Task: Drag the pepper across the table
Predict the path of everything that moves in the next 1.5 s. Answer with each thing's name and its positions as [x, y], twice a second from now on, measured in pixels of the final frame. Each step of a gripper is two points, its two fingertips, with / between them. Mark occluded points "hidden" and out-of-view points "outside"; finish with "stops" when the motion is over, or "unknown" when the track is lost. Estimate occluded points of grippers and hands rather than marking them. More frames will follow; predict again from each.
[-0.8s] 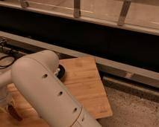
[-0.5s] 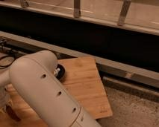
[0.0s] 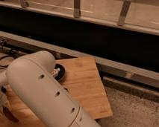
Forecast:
dark red pepper: [9, 115] [7, 115] [6, 116] [5, 116]
robot's right gripper: [2, 115]/[4, 113] outside/[1, 114] outside outside

